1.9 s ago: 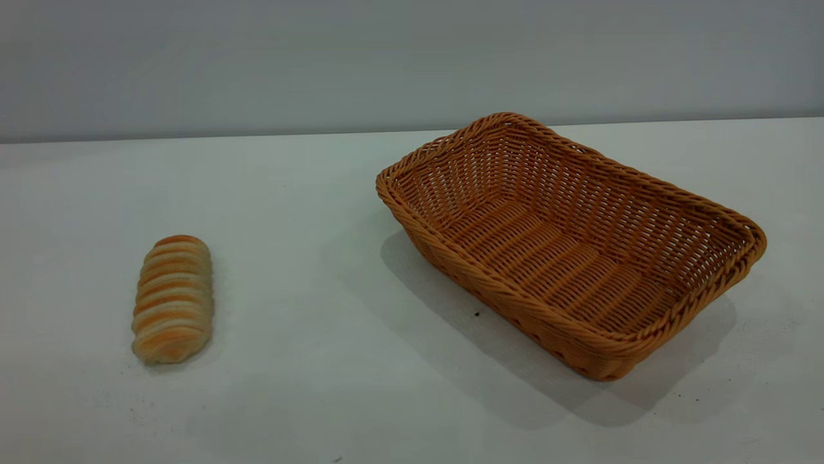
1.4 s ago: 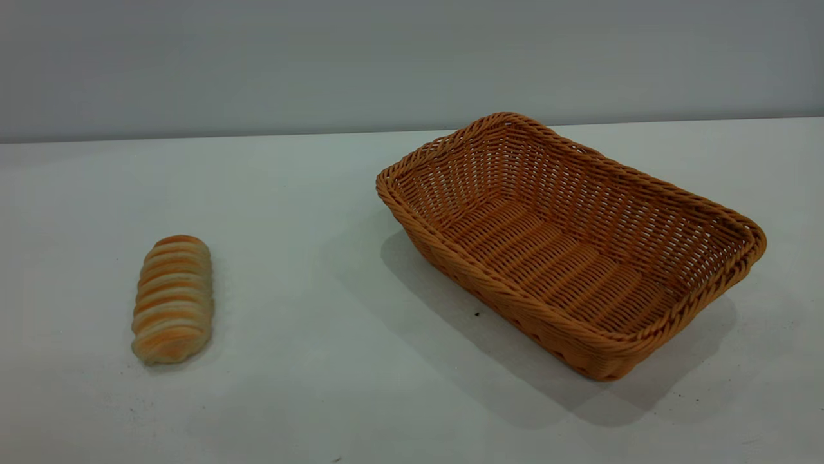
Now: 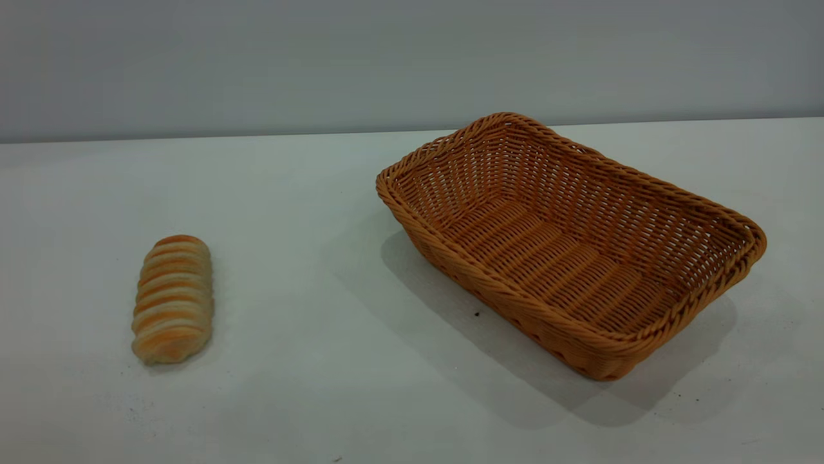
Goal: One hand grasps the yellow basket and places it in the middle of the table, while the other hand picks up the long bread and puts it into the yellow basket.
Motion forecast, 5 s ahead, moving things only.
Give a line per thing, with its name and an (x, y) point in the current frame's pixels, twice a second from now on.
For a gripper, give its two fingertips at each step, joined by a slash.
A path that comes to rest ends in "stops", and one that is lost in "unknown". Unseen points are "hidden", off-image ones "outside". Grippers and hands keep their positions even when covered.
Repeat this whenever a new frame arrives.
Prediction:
yellow-brown wicker basket: (566, 247) (566, 247) (566, 247) (566, 247) (566, 247) (566, 247) (566, 247) (564, 247) (512, 241) (459, 217) (426, 260)
robot's left gripper: outside outside outside outside outside outside (160, 33)/(183, 38) (162, 115)/(184, 119) (155, 129)/(177, 132) stops
robot's right gripper: outside outside outside (813, 143)/outside (757, 209)/(815, 247) (718, 250)/(769, 289) (684, 275)/(728, 317) (658, 284)/(692, 321) (643, 316)/(648, 321) (608, 260)/(612, 262) (569, 255)/(573, 256)

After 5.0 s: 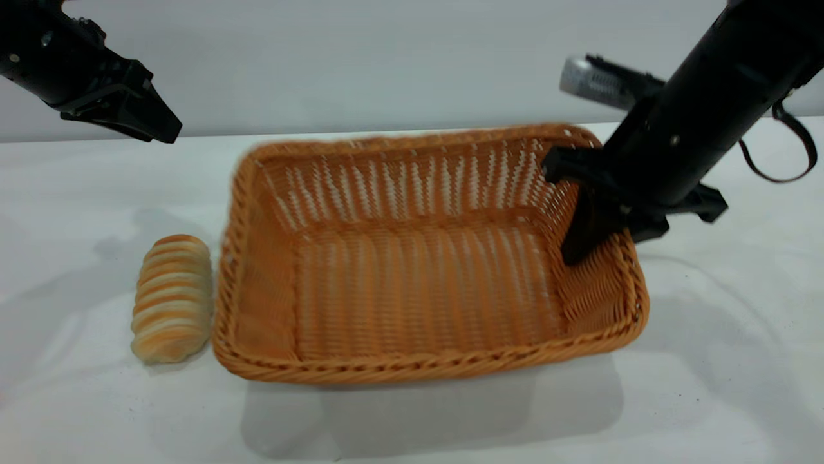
yellow-brown wicker basket: (426, 260) (400, 271) (382, 273) stops
long ridged bread: (173, 299) (173, 299) (173, 299) (173, 299) (173, 299) (173, 299) (173, 299) (173, 299) (176, 298) (206, 253) (236, 208)
robot's left gripper: (155, 132)/(178, 134) (155, 132)/(178, 134) (156, 133)/(178, 135) (156, 133)/(179, 135) (157, 134)/(179, 136) (152, 138)/(175, 138) (120, 218)/(143, 212) (139, 252)/(161, 245) (172, 263)/(193, 257) (176, 259)/(178, 258) (140, 131)/(142, 130)
robot's right gripper: (569, 255)/(573, 256) (554, 296)/(558, 297) (519, 275)/(523, 276) (522, 272)/(538, 276) (518, 256)/(569, 262) (589, 78)/(639, 80) outside outside outside outside outside

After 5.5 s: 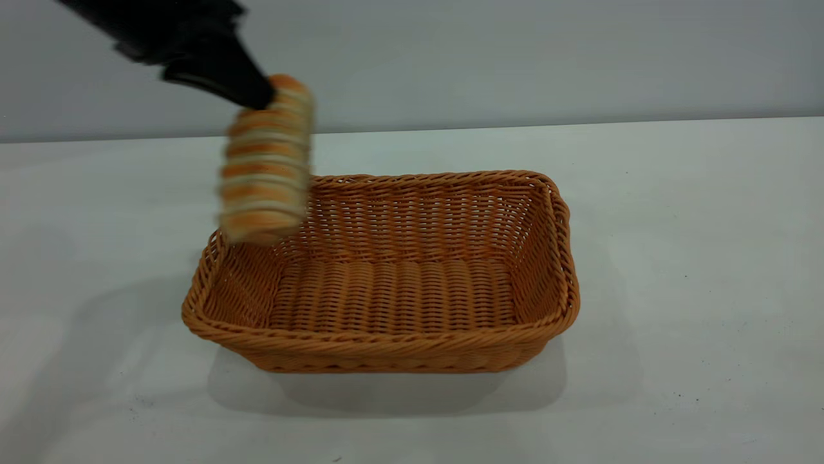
long ridged bread: (266, 161) (330, 240) (343, 285) stops
robot's left gripper: (272, 101)/(274, 101) (333, 183)/(337, 182) (325, 144)/(359, 139) outside outside outside outside outside outside outside outside

